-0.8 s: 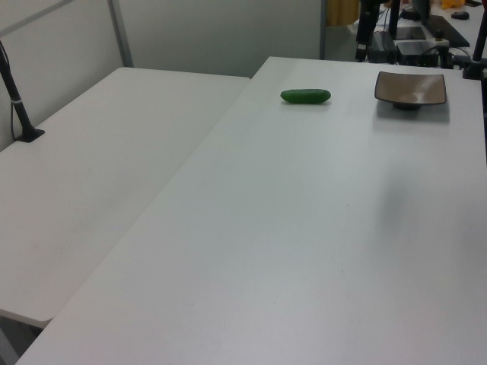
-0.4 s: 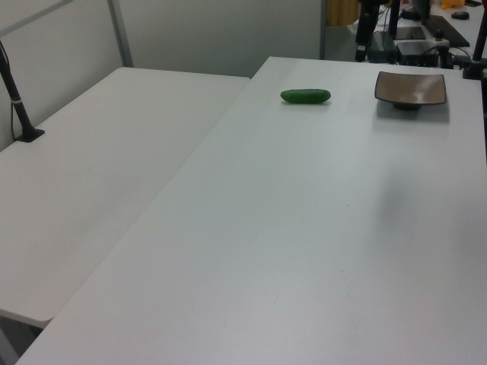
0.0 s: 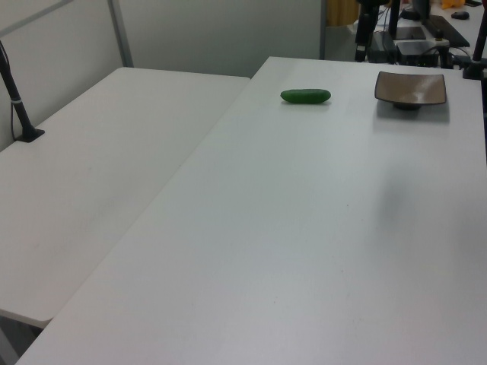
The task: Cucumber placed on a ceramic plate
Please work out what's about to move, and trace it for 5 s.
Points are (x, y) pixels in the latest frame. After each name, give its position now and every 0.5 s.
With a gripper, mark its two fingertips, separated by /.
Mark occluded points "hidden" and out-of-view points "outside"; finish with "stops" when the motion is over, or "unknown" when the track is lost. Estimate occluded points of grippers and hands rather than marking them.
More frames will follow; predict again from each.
gripper: (366, 47)/(360, 60) (368, 46)/(361, 59) (367, 40)/(360, 53) (339, 39)/(330, 52) (327, 37)/(315, 50) (324, 51)/(311, 66) (319, 70)/(307, 84) (317, 85)/(306, 100) (315, 92)/(304, 105) (311, 95)/(306, 102) (311, 95)/(306, 102)

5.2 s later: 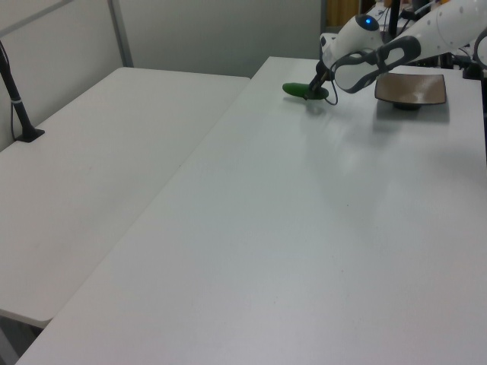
green cucumber: (305, 91) (310, 57) (335, 42) (364, 49) (393, 63) (405, 77) (408, 80) (409, 82) (409, 93) stops
gripper: (310, 90)/(305, 97) (314, 57)/(309, 64) (340, 41)/(335, 48) (370, 51)/(365, 57) (399, 63)/(398, 68) (408, 80)/(408, 84) (410, 81)/(410, 86) (411, 81)/(411, 86) (412, 77)/(412, 86) (419, 35)/(419, 43) outside

